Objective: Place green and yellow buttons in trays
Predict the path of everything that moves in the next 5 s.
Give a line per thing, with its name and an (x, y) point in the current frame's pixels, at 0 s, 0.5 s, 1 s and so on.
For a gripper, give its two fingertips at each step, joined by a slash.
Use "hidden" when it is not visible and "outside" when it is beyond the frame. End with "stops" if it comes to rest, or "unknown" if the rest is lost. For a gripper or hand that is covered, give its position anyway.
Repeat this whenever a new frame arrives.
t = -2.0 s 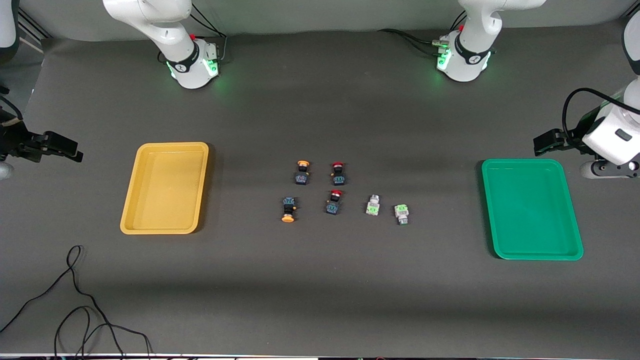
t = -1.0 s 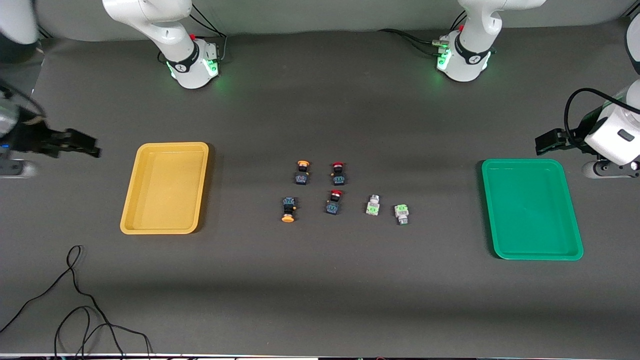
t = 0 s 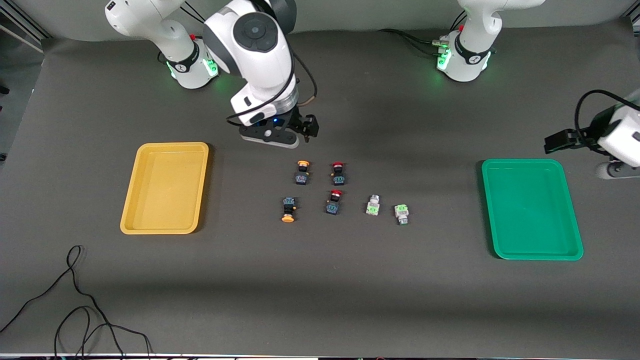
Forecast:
yellow push button with black body: (302, 172) (302, 172) (302, 172) (302, 172) (301, 170) (232, 168) (145, 190) (148, 199) (150, 205) stops
green and white button: (402, 214) (402, 214) (402, 214) (402, 214) (402, 214) (402, 214) hidden hidden (481, 192) (539, 192) (561, 192)
robot's left gripper: (547, 150)/(588, 147) (565, 151)/(597, 150) (492, 172)/(527, 170) (442, 199)/(473, 197) (401, 219)/(429, 219) (389, 216)/(414, 216) (396, 217)/(408, 217) (413, 208)/(425, 207) (491, 192)/(506, 190) (546, 191)/(561, 191) (553, 190)/(567, 191)
robot's right gripper: (273, 134)/(305, 140) (275, 161)/(303, 167) (284, 175)/(308, 180) (291, 179)/(307, 181) (292, 179)/(303, 181) (229, 177)/(243, 177) (116, 202)/(130, 200) (139, 210)/(150, 208) (141, 214)/(157, 212) (125, 211)/(153, 208) (197, 200)/(228, 201)

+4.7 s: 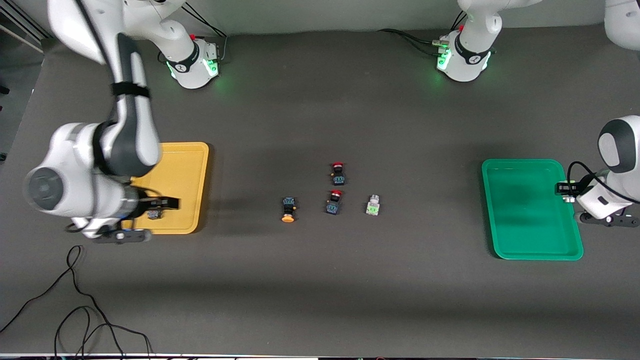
yellow push button with black body: (289, 209) (289, 209) (289, 209) (289, 209) (289, 209) (268, 206) (215, 200) (162, 193) (164, 195) (180, 199) (182, 200)
green and white button: (568, 192) (554, 193) (549, 195) (546, 196) (546, 196) hidden hidden (546, 196) stops
robot's left gripper: (558, 192)/(572, 193) (545, 194)/(558, 195) (540, 197)/(556, 199) (544, 185)/(575, 188) (516, 178)/(551, 176) (433, 196)/(465, 189) (383, 210)/(411, 204) (368, 212)/(394, 208) (363, 212)/(389, 209) (368, 215)/(380, 213) (374, 216)/(387, 214)
robot's right gripper: (146, 207)/(177, 206) (248, 196)/(277, 199) (266, 210)/(293, 215) (275, 213)/(300, 219) (282, 217)/(293, 219) (279, 209)/(290, 211) (221, 200)/(234, 200) (147, 200)/(159, 199) (175, 202)/(186, 200) (174, 207)/(188, 205) (150, 210)/(178, 206)

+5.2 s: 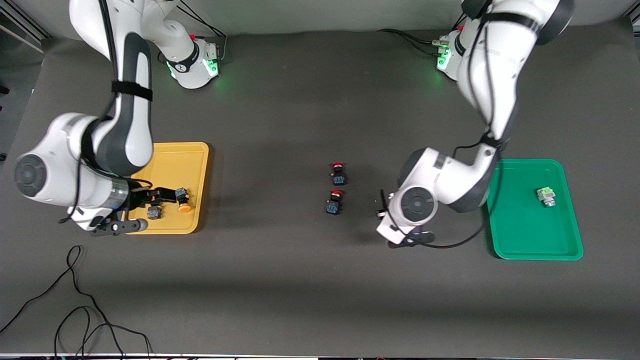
green and white button: hidden (472, 184) (538, 182) (531, 188) (525, 190) (521, 190) (516, 191) stops
robot's left gripper: (389, 214)/(402, 212) (456, 199)/(472, 197) (526, 193)/(543, 192) (524, 199)/(538, 198) (515, 200)/(528, 200) (511, 201)/(530, 201) (514, 200)/(543, 199) (553, 172)/(590, 169) (575, 140)/(619, 136) (564, 138)/(609, 136) (557, 139)/(601, 138)
robot's right gripper: (145, 204)/(174, 200) (113, 188)/(148, 184) (82, 176)/(121, 171) (65, 159)/(103, 155) (54, 144)/(91, 142) (49, 146)/(86, 143) (50, 149)/(87, 146) stops

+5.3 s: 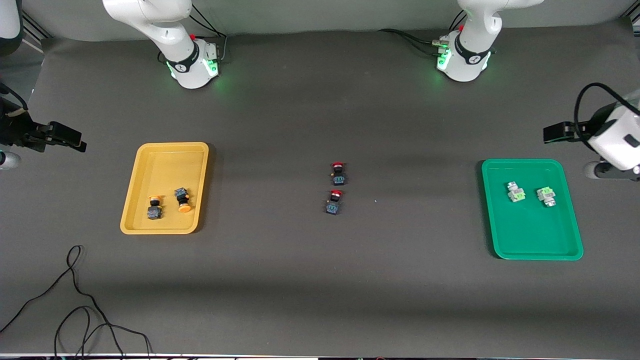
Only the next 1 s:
robot's left gripper: (547, 139)/(592, 139) (531, 146)/(574, 147) (527, 148)/(570, 149)

